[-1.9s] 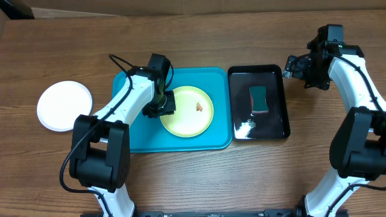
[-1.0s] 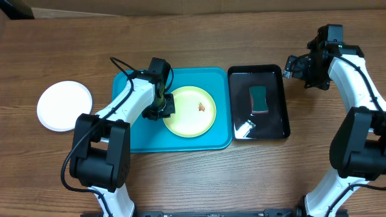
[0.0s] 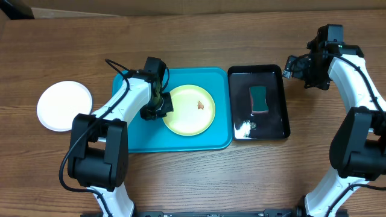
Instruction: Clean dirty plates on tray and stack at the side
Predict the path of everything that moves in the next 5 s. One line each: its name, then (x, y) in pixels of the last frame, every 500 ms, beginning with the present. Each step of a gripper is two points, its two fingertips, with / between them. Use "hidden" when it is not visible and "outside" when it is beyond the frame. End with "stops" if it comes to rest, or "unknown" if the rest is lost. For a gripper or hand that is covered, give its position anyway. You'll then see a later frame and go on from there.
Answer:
robot's right gripper: (285, 76)/(312, 83) (285, 74)/(312, 81) (275, 82)/(298, 89) (255, 93)/(280, 92) (251, 99)/(274, 96) (252, 101)/(269, 99) (254, 102)/(267, 100) (260, 104)/(261, 104) (259, 94)/(260, 94) stops

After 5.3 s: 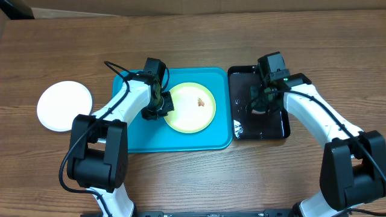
green sponge: (259, 100) (258, 107) (258, 107) (258, 107) (258, 107) (258, 107) (258, 108) (258, 109) (259, 99) (259, 99) (261, 102)
robot's right gripper: (260, 100)/(260, 100) (256, 108)/(264, 107) (255, 109)/(265, 107) (253, 110)/(267, 108) (254, 109)/(266, 108) (254, 110)/(266, 108) (256, 110)/(264, 109) (261, 112)/(261, 112) (261, 100)/(261, 100) (261, 101)/(261, 101) (262, 104)/(263, 104)

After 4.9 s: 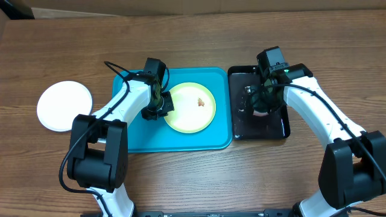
green sponge: (260, 102) (264, 99) (261, 96) (259, 93) hidden hidden hidden (203, 102) (208, 98) (226, 98) (244, 98)
robot's right gripper: (262, 104)/(262, 104) (265, 98)/(265, 98) (263, 107)/(263, 107) (237, 83)/(237, 83) (206, 93)/(206, 92) (210, 98)/(210, 98) (206, 104)/(206, 104) (192, 114)/(192, 114) (219, 95)/(219, 95) (258, 92)/(258, 92) (250, 100)/(273, 98)

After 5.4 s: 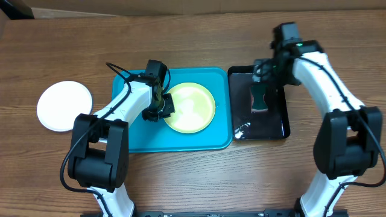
yellow plate: (189, 108) (190, 107) (190, 102) (201, 85) (220, 79) (239, 87) (249, 84) (254, 76) (254, 72) (254, 71) (239, 74)
robot's left gripper: (161, 118)/(165, 117) (163, 118)/(163, 118) (164, 106)/(164, 106) (165, 80)/(165, 80) (194, 79)/(194, 79) (211, 84)/(212, 84) (224, 76)/(224, 76) (231, 73)/(231, 73) (234, 71)/(234, 71) (233, 70)/(233, 70) (227, 77)/(227, 77)
robot's right gripper: (260, 79)/(288, 81) (283, 78)/(311, 85) stops

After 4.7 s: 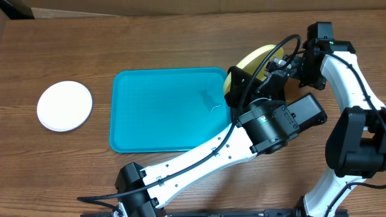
yellow plate: (254, 71) (228, 76) (177, 86) (107, 98) (53, 108) (61, 106) (66, 105) stops
robot's left gripper: (234, 71)/(234, 71) (208, 77)/(208, 77) (146, 82)/(146, 82) (66, 114)/(66, 114) (32, 127)/(32, 127) (44, 129)/(54, 111) (76, 105)/(92, 86) (96, 99)/(118, 82) stops
robot's right gripper: (282, 77)/(310, 84) (282, 77)/(310, 84) (282, 77)/(310, 84) (282, 77)/(310, 84) (282, 77)/(310, 84) (282, 77)/(310, 84) (282, 77)/(310, 84) (282, 77)/(310, 84) (282, 77)/(310, 84) (282, 77)/(310, 84) (253, 56)/(286, 57)

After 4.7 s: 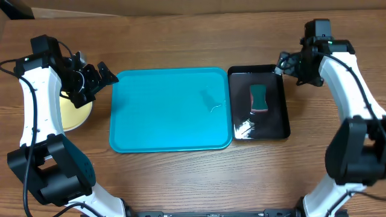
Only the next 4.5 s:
robot's right gripper: (278, 71)/(306, 78) (240, 61)/(275, 57) (293, 66)/(338, 59) (306, 111)/(339, 103) (300, 117)/(331, 108) (285, 117)/(316, 112) (272, 126)/(304, 120) (274, 127)/(309, 118) (280, 124)/(315, 119) (280, 124)/(315, 119)

